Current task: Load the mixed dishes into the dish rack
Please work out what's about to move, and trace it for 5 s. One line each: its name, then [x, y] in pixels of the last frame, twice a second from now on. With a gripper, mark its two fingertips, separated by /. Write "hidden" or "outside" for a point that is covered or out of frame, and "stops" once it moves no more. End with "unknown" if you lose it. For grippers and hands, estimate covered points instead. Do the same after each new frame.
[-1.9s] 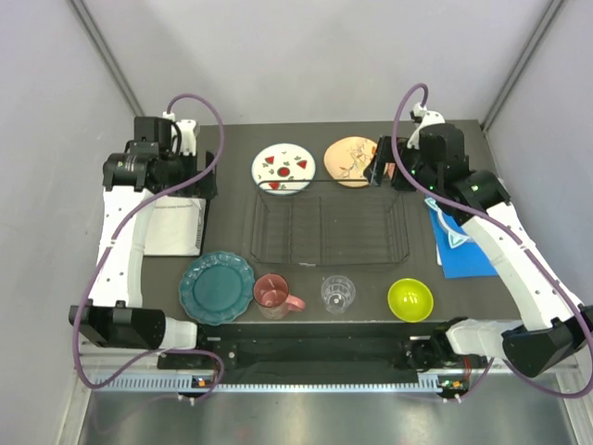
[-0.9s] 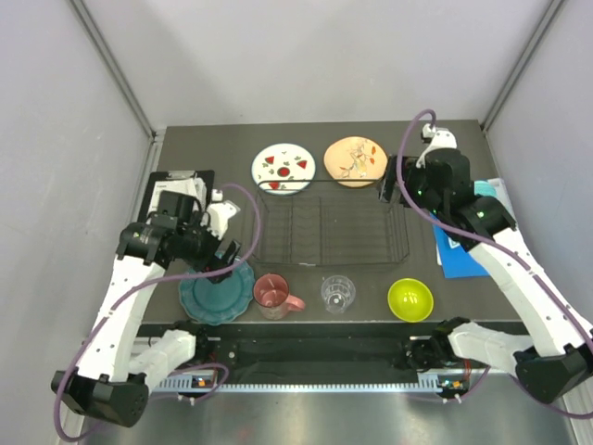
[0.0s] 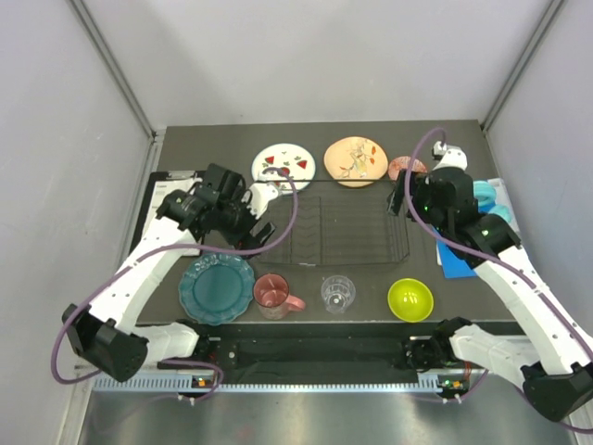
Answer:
blue and red patterned bowl: [408, 172] [408, 172] [408, 172] [408, 172] [408, 172] [408, 171] [408, 170] [405, 167] [380, 134] [307, 168] [279, 190]
robot's left gripper: [242, 227]/[261, 252] [246, 218]/[266, 241] [236, 214]/[259, 237] [232, 216]/[255, 238] [230, 217]/[253, 239] [229, 216]/[253, 238] [228, 218]/[252, 240] [223, 217]/[248, 238] [193, 209]/[222, 218] [195, 210]/[223, 219] [197, 212]/[224, 221]
robot's right gripper: [389, 198]/[425, 203] [392, 222]/[427, 229] [408, 165]/[435, 178] [392, 143]/[417, 153] [381, 158]/[404, 164] [382, 170]/[395, 173] [389, 165]/[390, 165] [393, 163]/[393, 163] [375, 120]/[375, 121] [285, 169]/[285, 169] [271, 187]/[271, 187]

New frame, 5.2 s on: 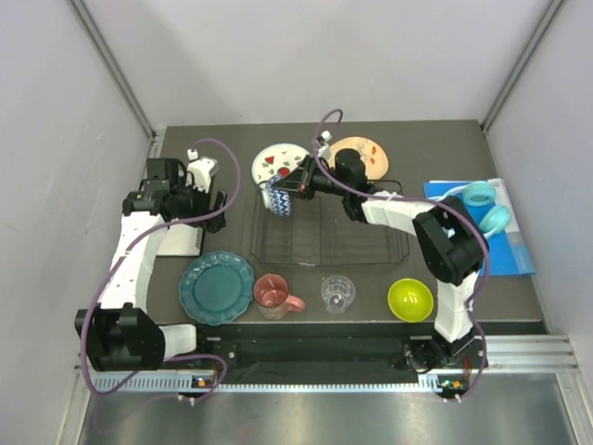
blue and red patterned bowl: [277, 195] [277, 205] [276, 212] stops
lime green bowl: [410, 299] [410, 299] [410, 299] [410, 299] [410, 299] [410, 299] [410, 299] [410, 299] [402, 290] [363, 242] [296, 224]
robot's left gripper: [197, 214]/[224, 224] [196, 213]/[224, 223] [196, 213]/[224, 224] [195, 214]/[223, 225] [194, 205]/[221, 217] [193, 204]/[221, 217] [192, 203]/[221, 217] [189, 202]/[218, 216] stops
robot's right gripper: [271, 187]/[272, 187] [273, 198]/[273, 198] [266, 197]/[279, 204] [330, 179]/[359, 181] [378, 280]/[415, 287] [383, 303]/[418, 307] [379, 308]/[410, 307] [381, 307]/[394, 306] [390, 307]/[392, 307] [352, 257]/[353, 257] [286, 220]/[287, 220]

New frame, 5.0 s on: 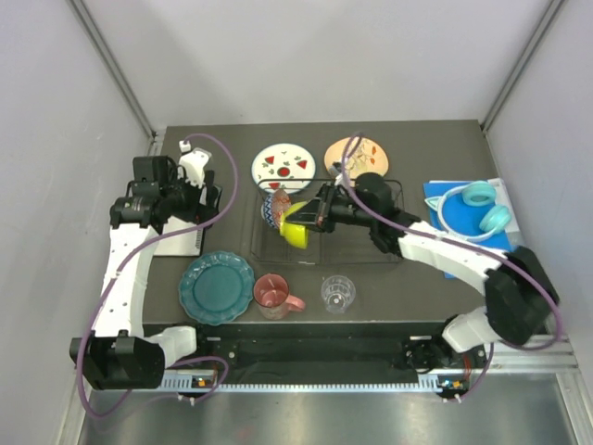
lime green bowl: [295, 224] [273, 221] [271, 235] [275, 243] stops
robot's left gripper: [188, 201]/[218, 214] [187, 200]/[217, 213] [187, 200]/[217, 214] [187, 200]/[218, 214] [188, 200]/[218, 213] [197, 159]/[226, 164] [223, 151]/[246, 150] [243, 164]/[265, 164] [249, 164]/[271, 165] [253, 163]/[272, 164] [251, 163]/[261, 163]
robot's right gripper: [286, 220]/[287, 220] [266, 216]/[267, 217] [265, 230]/[266, 230] [267, 240]/[272, 245] [266, 234]/[283, 239] [295, 142]/[316, 147] [309, 142]/[328, 152] [308, 149]/[326, 158] [293, 166]/[311, 173] [291, 169]/[307, 177] [296, 171]/[302, 175]

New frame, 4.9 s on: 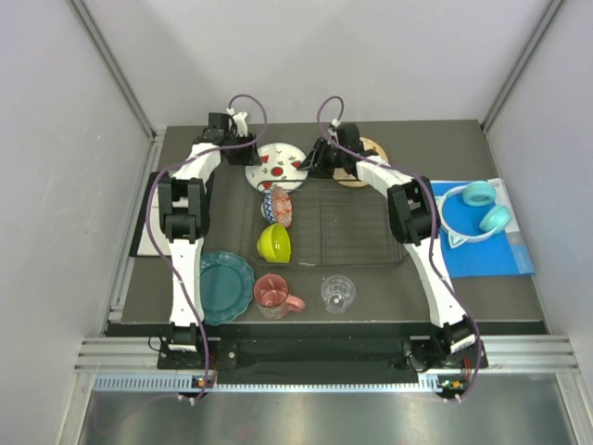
white watermelon plate: [277, 168] [277, 168] [290, 165] [286, 165] [296, 154] [330, 121] [332, 168] [326, 198] [314, 205] stops
robot's left gripper: [251, 163]/[262, 163] [252, 164]/[261, 163] [267, 161]/[277, 161] [264, 161]/[284, 160] [198, 129]/[216, 121] [176, 153]/[193, 142] [179, 180]/[199, 171] [181, 186]/[201, 176] [182, 187]/[201, 177] [184, 190]/[203, 180] [186, 191]/[204, 181]
robot's right gripper: [295, 171]/[302, 176] [295, 169]/[301, 173] [293, 166]/[299, 171] [294, 168]/[295, 170] [292, 155]/[294, 155] [337, 122]/[340, 121] [337, 166]/[339, 162] [335, 192]/[336, 188] [320, 198]/[320, 194] stops

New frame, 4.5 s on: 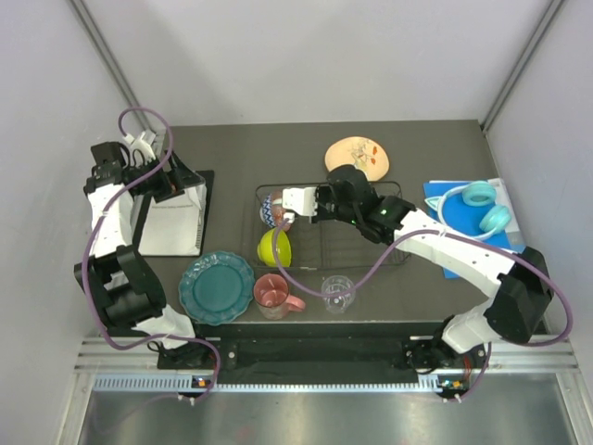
peach bird-pattern plate: [356, 161] [356, 161] [356, 161] [356, 161] [356, 161] [356, 161] [356, 161] [356, 161] [352, 161] [337, 161] [346, 147]
robot's right gripper: [318, 195]/[318, 191] [318, 200]/[318, 196] [315, 201]/[316, 195] [308, 206]/[316, 172] [317, 191]/[331, 155] [386, 116]/[416, 111] [391, 148]/[408, 163] [378, 151]/[395, 165] [363, 155]/[375, 166] [359, 170]/[359, 170] [372, 146]/[372, 146]

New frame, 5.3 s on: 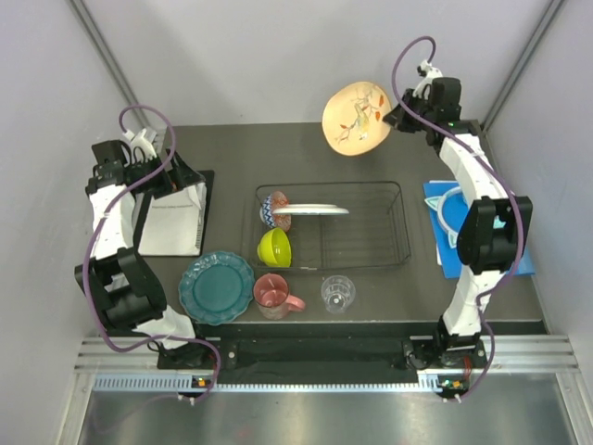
peach bird-pattern plate: [357, 119] [349, 159] [341, 199] [329, 224] [329, 226] [334, 231] [333, 237] [332, 238] [329, 237] [325, 231] [321, 225]
robot's left gripper: [183, 186]/[203, 178] [183, 187]/[203, 179] [182, 190]/[203, 182] [180, 191]/[202, 182] [181, 193]/[203, 184] [182, 196]/[204, 188] [182, 196]/[204, 188] [185, 202]/[206, 194] [187, 207]/[208, 199] stops
robot's right gripper: [384, 119]/[384, 119] [399, 114]/[400, 114] [369, 180]/[370, 180] [342, 213]/[342, 212] [337, 217]/[337, 216] [333, 225]/[333, 224] [334, 234]/[334, 233] [328, 237]/[328, 236] [326, 236]/[326, 236] [323, 229]/[323, 229] [322, 220]/[322, 219]

